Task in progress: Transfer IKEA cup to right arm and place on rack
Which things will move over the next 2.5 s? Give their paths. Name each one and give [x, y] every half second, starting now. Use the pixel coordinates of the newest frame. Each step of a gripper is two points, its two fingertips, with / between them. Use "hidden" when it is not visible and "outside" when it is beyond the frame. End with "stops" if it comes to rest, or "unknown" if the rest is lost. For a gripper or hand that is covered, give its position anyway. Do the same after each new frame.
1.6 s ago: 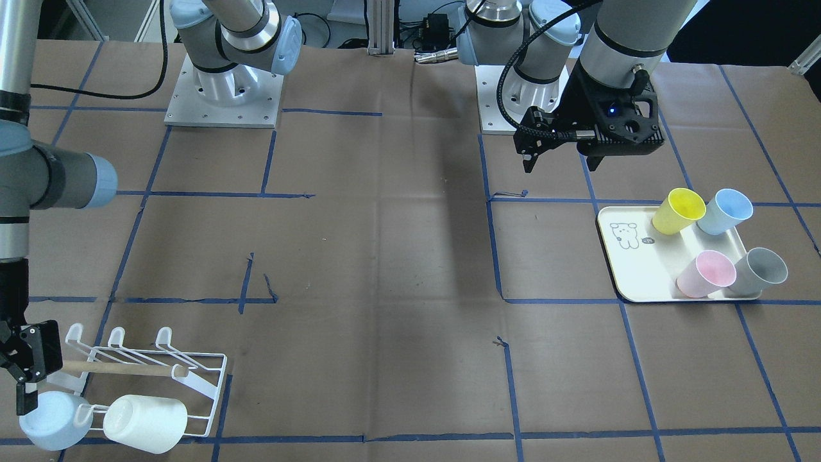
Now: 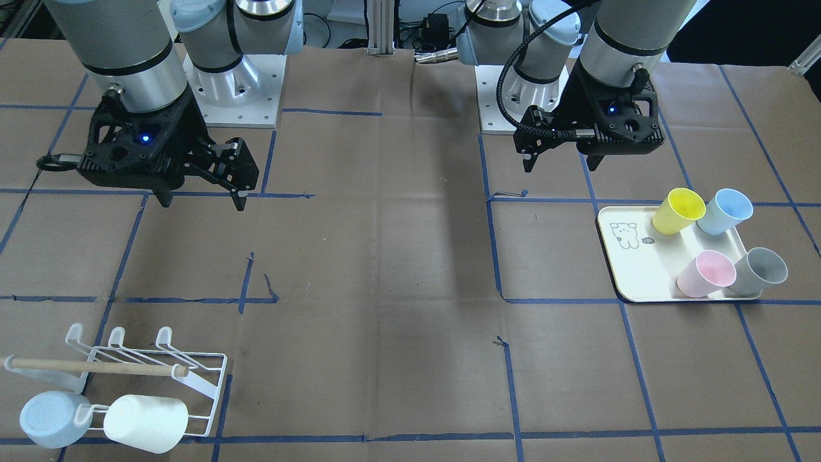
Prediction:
robot's right gripper: [237, 207]/[169, 203] [249, 173]/[183, 170] [254, 166]/[189, 165] stops

